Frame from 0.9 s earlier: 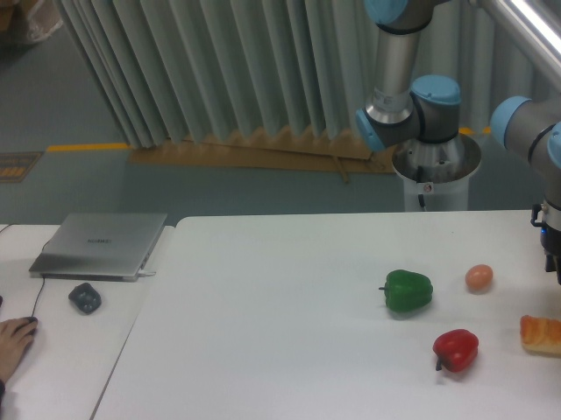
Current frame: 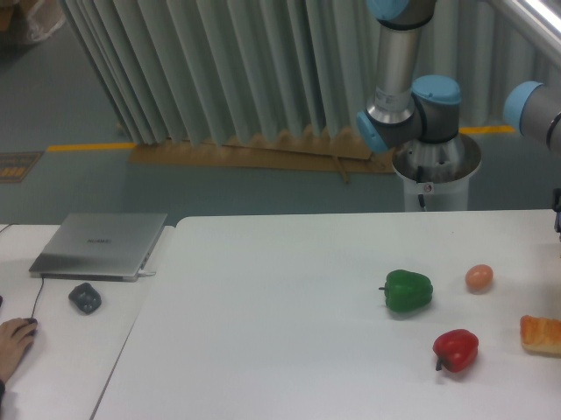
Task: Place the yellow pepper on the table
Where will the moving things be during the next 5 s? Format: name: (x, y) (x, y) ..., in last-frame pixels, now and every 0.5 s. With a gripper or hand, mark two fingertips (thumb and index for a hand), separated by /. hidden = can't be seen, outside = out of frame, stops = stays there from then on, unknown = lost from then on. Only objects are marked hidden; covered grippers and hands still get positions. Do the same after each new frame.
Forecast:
yellow bell pepper: hidden hidden hidden hidden hidden hidden hidden hidden hidden (532, 292) (477, 309)
human hand: (1, 335)/(27, 319) (1, 335)/(26, 319) (0, 334)/(23, 319) (0, 334)/(22, 318) (1, 334)/(25, 318) (1, 335)/(28, 318) (1, 334)/(28, 318) (1, 334)/(28, 318) (0, 335)/(23, 319) (0, 336)/(19, 320) (0, 334)/(15, 319)
gripper: outside outside outside outside outside outside outside outside outside (540, 297)/(513, 294) (491, 318)/(471, 312)

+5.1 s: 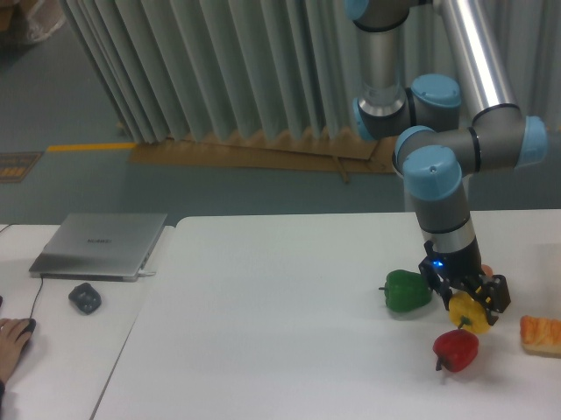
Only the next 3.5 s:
yellow bell pepper: (471, 311) (490, 293) (494, 291) (495, 294) stops
gripper: (491, 314)/(470, 307) (504, 303)/(485, 294) (510, 302)/(483, 286) (512, 303)/(480, 284) (514, 303)/(477, 279) (523, 293)/(481, 271) outside/(539, 241) outside/(545, 250)

